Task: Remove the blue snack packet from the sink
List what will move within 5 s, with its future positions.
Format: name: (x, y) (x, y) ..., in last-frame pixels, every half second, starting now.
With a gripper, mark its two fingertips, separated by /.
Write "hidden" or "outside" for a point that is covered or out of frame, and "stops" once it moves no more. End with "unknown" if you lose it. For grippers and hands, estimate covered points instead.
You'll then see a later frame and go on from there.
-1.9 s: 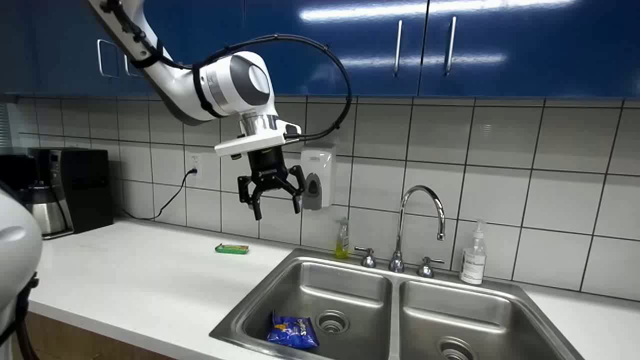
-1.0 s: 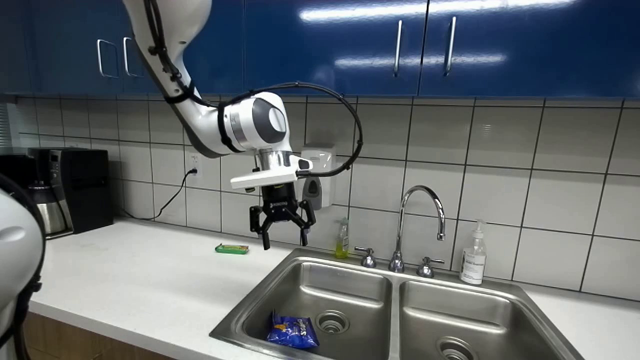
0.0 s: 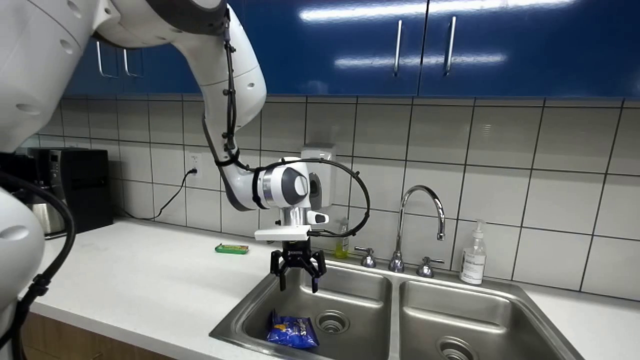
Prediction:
blue snack packet: (293, 332) (293, 332) (293, 332) (293, 332) (293, 332) (293, 332) (297, 335) (299, 334) (298, 334) (300, 331) (307, 321)
gripper: (315, 292)/(285, 291) (315, 307)/(287, 304) (320, 315)/(292, 313) (320, 323)/(294, 320) (318, 328)/(292, 325) (315, 333)/(289, 329) (310, 336)/(294, 333) (304, 333)/(302, 333) (303, 332)/(301, 332) (305, 329)/(304, 328) (311, 320)/(310, 320)

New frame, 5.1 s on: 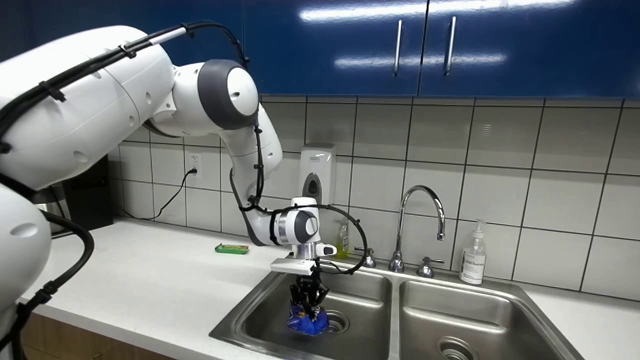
blue snack packet: (308, 320) (314, 301) (317, 291) (312, 288) (308, 285) (298, 283) (266, 280) (235, 278) (209, 278) (192, 282) (178, 286)
gripper: (312, 318)/(311, 318) (319, 300)/(317, 300) (322, 290)/(320, 290) (324, 291)/(323, 291) (319, 288)/(317, 288) (305, 281)/(303, 281) (273, 279)/(271, 279) (241, 274)/(239, 274) (214, 274)/(212, 274) (191, 279)/(189, 280) (185, 282)/(183, 282)

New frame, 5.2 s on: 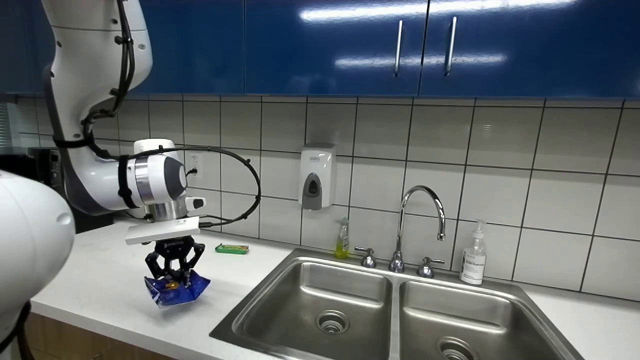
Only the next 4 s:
blue snack packet: (177, 288) (175, 295) (176, 300) stops
gripper: (184, 284)/(182, 284) (182, 290)/(180, 291) (184, 293)/(179, 294) (200, 287)/(173, 293) (206, 281)/(171, 290) (214, 275)/(180, 282) (225, 268)/(191, 273) (231, 267)/(197, 271) (231, 268)/(196, 272)

